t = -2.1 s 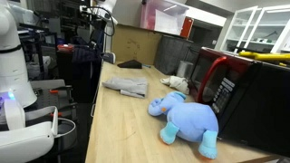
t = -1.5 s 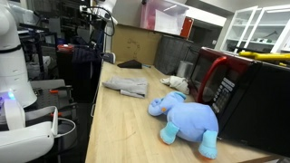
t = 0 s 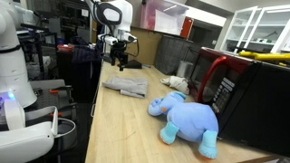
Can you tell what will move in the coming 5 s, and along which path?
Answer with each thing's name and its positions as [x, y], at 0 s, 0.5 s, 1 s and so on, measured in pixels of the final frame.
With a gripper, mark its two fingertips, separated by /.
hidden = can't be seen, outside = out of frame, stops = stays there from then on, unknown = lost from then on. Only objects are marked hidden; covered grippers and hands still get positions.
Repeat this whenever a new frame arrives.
grey towel: [128, 86] [128, 86] [128, 86] [127, 86] [125, 85] [120, 81] [115, 75] [119, 76] [124, 78] [130, 82] [134, 86]
gripper: [121, 70]/[113, 65] [123, 79]/[114, 75] [121, 84]/[111, 79] [115, 85]/[108, 82] [111, 82]/[110, 82] [108, 74]/[107, 74] [109, 64]/[108, 64] [124, 64]/[124, 64] [137, 71]/[136, 70] [152, 77]/[151, 77] [169, 77]/[164, 77]

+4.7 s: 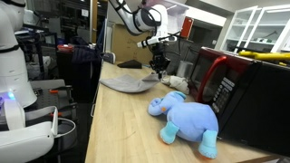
gripper: [160, 78]/[159, 78] [173, 74]/[165, 75] [153, 74]/[144, 71] [134, 72]/[130, 70] [129, 78]/[129, 78] [128, 78]/[128, 78] [125, 73]/[125, 73] [122, 68]/[122, 68] [123, 68]/[123, 68] [130, 69]/[130, 69] [130, 73]/[130, 73]

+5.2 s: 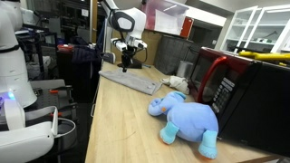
grey towel: [131, 81] [131, 81] [131, 81] [132, 82] [134, 84] [130, 88] stops
gripper: [125, 72]/[125, 72] [114, 67]/[114, 67] [109, 73]/[109, 73] [111, 76]/[111, 76] [116, 87]/[116, 87] [115, 98]/[115, 98] [114, 90]/[114, 90] [126, 68]/[126, 68] [136, 68]/[136, 68] [144, 78]/[143, 78] [147, 81]/[147, 81]

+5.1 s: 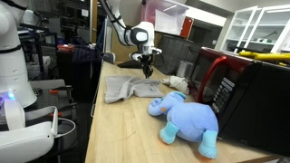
grey towel: [130, 88] [130, 88] [130, 88] [132, 87] [131, 84] [129, 80] stops
gripper: [148, 81]/[148, 81] [149, 75]/[149, 75] [139, 79]/[139, 79] [136, 81]/[136, 81] [137, 79]/[137, 79] [130, 74]/[130, 74] [130, 76]/[127, 73] [138, 83]/[129, 79] [139, 79]/[130, 74] [133, 72]/[125, 67] [126, 76]/[118, 70]

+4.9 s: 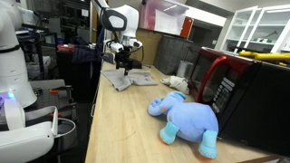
grey towel: [128, 79] [128, 79] [129, 80] [131, 82] [133, 83] [135, 84] [137, 88] stops
gripper: [126, 75]/[118, 69] [131, 82]/[122, 78] [140, 82]/[132, 78] [147, 88]/[141, 86] [144, 97]/[143, 96] [152, 99]/[152, 99] [173, 90]/[171, 89] [165, 80]/[160, 77] [144, 71]/[140, 67] [139, 69]/[135, 65] [144, 75]/[141, 71]

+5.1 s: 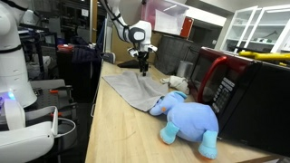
grey towel: [137, 88] [137, 88] [136, 85] [135, 82] [134, 82] [134, 82] [134, 82] [134, 83] [135, 83] [136, 83] [139, 84]
gripper: [145, 75]/[141, 72] [146, 76]/[145, 75] [142, 70]/[142, 70] [135, 65]/[135, 65] [136, 61]/[135, 58] [147, 62]/[144, 56] [150, 72]/[146, 67] [152, 78]/[150, 75] [157, 81]/[156, 80] [161, 82]/[160, 81] [171, 83]/[169, 82]

